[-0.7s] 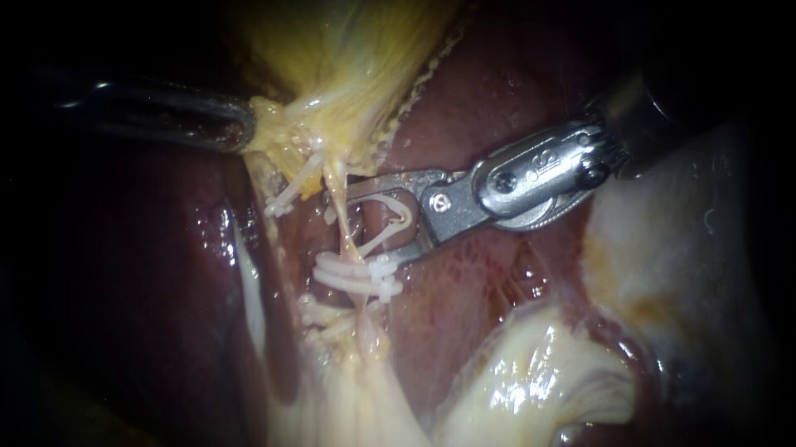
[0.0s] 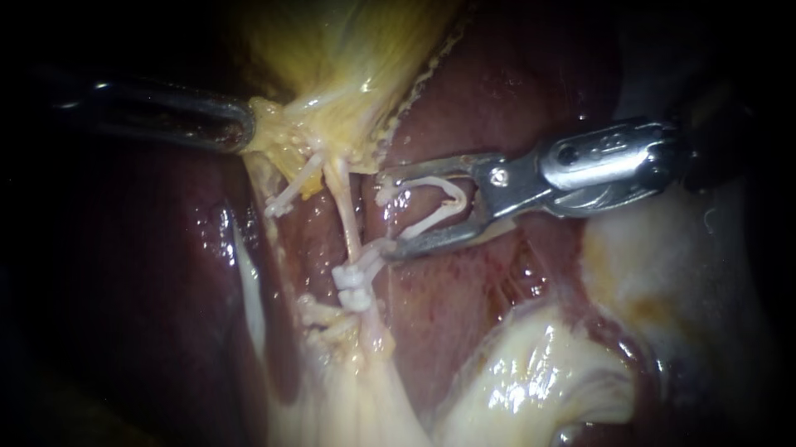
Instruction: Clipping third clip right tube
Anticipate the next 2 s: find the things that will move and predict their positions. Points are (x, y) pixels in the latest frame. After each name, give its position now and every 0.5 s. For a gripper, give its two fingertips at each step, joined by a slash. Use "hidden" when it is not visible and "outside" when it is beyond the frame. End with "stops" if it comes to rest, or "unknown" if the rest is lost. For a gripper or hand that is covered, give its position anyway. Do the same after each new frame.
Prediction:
white surgical clip: (424, 209) (398, 205) (380, 197) (363, 189) (352, 184)
right gripper: (377, 178)/(379, 251) (353, 181)/(354, 242) (335, 179)/(334, 233) (316, 177)/(314, 224) (305, 176)/(302, 219)

